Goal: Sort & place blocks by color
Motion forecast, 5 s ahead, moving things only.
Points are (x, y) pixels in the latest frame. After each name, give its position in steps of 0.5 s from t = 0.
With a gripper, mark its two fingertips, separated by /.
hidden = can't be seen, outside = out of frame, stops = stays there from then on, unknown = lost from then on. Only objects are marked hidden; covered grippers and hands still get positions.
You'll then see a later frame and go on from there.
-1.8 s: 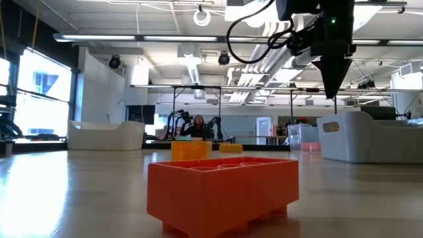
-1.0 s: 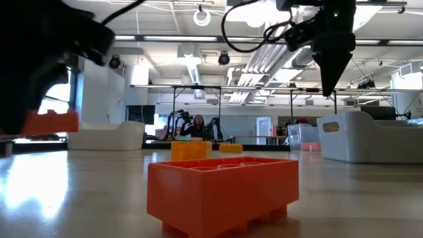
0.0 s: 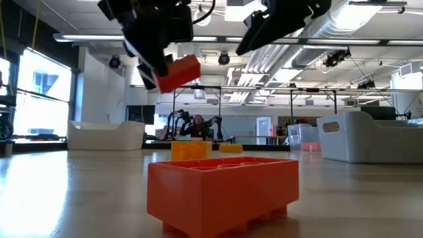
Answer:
orange block: (176, 74) (202, 19) (210, 3) (213, 8) (227, 35) (255, 60) (284, 85) (307, 105) (324, 116) hidden hidden
robot's left gripper: (178, 93)/(176, 84) (207, 39)/(201, 26) (217, 19)/(211, 6) (225, 24)/(218, 7) (231, 53)/(229, 36) (215, 83)/(220, 74) (206, 91)/(211, 86) (204, 94)/(209, 88) (201, 96)/(206, 91) (200, 95)/(197, 98) (195, 109)/(190, 115)
robot's right gripper: (252, 50)/(240, 54) (229, 16)/(216, 22) outside/(207, 1) (215, 5)/(212, 6) (225, 41)/(224, 41) (257, 75)/(259, 73) (286, 93)/(289, 91) (305, 108)/(308, 107) (321, 120)/(325, 119) (320, 122)/(327, 120) (311, 121)/(321, 120)

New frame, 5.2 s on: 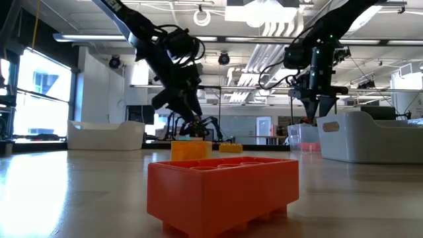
red block: hidden hidden hidden (205, 148) (206, 142) (216, 120) (236, 81) (248, 61) (254, 49) (258, 39) (261, 35)
robot's left gripper: (200, 113)/(195, 118) (200, 129)/(194, 134) (202, 141)/(195, 147) (202, 145)/(196, 150) (200, 141)/(198, 143) (212, 122)/(210, 121) (234, 94)/(231, 87) (251, 67)/(248, 56) (248, 69)/(245, 58) (260, 50)/(257, 39) (261, 47)/(258, 35)
robot's right gripper: (311, 121)/(321, 120) (310, 121)/(320, 120) (310, 121)/(320, 120) (309, 121)/(319, 120) (302, 111)/(311, 112) (288, 91)/(292, 95) (265, 60)/(261, 66) (269, 40)/(259, 49) (271, 45)/(261, 53) (267, 41)/(258, 48) (263, 37)/(259, 39)

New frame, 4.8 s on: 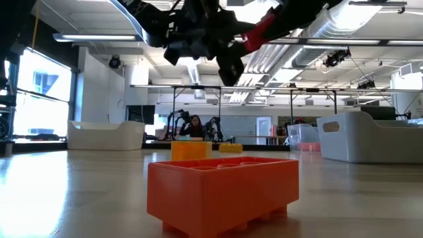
red block: (260, 33) (262, 37) (281, 56) (314, 79) (351, 100) (383, 119) hidden hidden hidden hidden hidden
robot's left gripper: (261, 47)/(258, 36) (263, 50)/(259, 36) (262, 69)/(261, 53) (252, 87)/(254, 75) (232, 115)/(235, 110) (222, 112)/(225, 116) (210, 108)/(213, 109) (198, 82)/(199, 79) (184, 71)/(185, 67) (175, 67)/(176, 64) (175, 67)/(176, 64)
robot's right gripper: (263, 38)/(256, 43) (265, 40)/(261, 43) (280, 61)/(278, 64) (328, 89)/(328, 90) (377, 108)/(377, 107) (387, 127)/(389, 123) (355, 107)/(359, 106) (299, 78)/(303, 79) (262, 66)/(266, 66) (246, 60)/(252, 61) (237, 97)/(244, 98)

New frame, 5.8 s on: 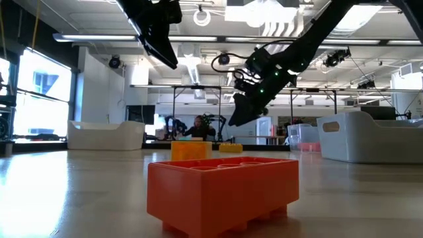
yellow block: (231, 148) (231, 148) (231, 148) (230, 148) (227, 132) (219, 105) (206, 71) (196, 50) (192, 48) (191, 53) (181, 63)
robot's left gripper: (175, 67)/(177, 64) (175, 67)/(177, 64) (176, 67)/(177, 64) (176, 67)/(177, 64) (174, 69)/(177, 64) (169, 73)/(174, 66) (177, 63)/(182, 50) (187, 51)/(192, 36) (191, 48)/(195, 34) (192, 44)/(194, 39) (173, 70)/(175, 67)
robot's right gripper: (229, 124)/(236, 125) (228, 129)/(234, 130) (234, 148)/(239, 146) (234, 150)/(237, 150) (234, 142)/(236, 142) (227, 106)/(229, 105) (218, 74)/(219, 73) (205, 57)/(206, 55) (202, 50)/(204, 48) (202, 50)/(204, 47) (208, 62)/(211, 58)

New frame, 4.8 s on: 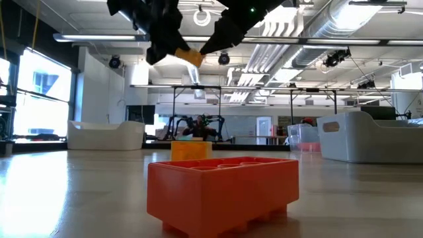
yellow block: (190, 56) (167, 74) (144, 92) (122, 110) (119, 117) (118, 122) hidden hidden hidden hidden hidden
robot's left gripper: (186, 55)/(187, 51) (147, 81)/(149, 81) (121, 96)/(123, 98) (117, 105)/(120, 106) (117, 118)/(120, 119) (117, 119)/(121, 121) (113, 117)/(120, 121) (113, 117)/(120, 121) (114, 118)/(122, 122) (115, 118)/(122, 122) (116, 112)/(123, 116)
robot's right gripper: (202, 53)/(206, 49) (211, 63)/(212, 66) (216, 42)/(210, 55) (265, 62)/(253, 76) (338, 72)/(322, 87) outside/(401, 81) outside outside outside outside outside

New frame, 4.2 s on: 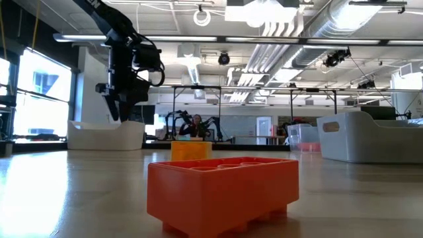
red block: hidden hidden hidden hidden hidden (392, 83) (365, 82) (366, 91) hidden hidden hidden
robot's left gripper: (115, 118)/(122, 122) (115, 117)/(122, 121) (117, 109)/(125, 112) (125, 106)/(132, 109) (135, 106)/(141, 108) (150, 102)/(153, 103) (176, 89)/(175, 82) (184, 72)/(179, 62) (197, 74)/(188, 62) (201, 103)/(191, 96) (201, 122)/(187, 118)
robot's right gripper: outside outside outside outside outside (381, 89)/(383, 87) (357, 84)/(360, 82) (360, 96)/(362, 95) (356, 102)/(357, 102) (359, 117)/(361, 114) (349, 118)/(352, 114)

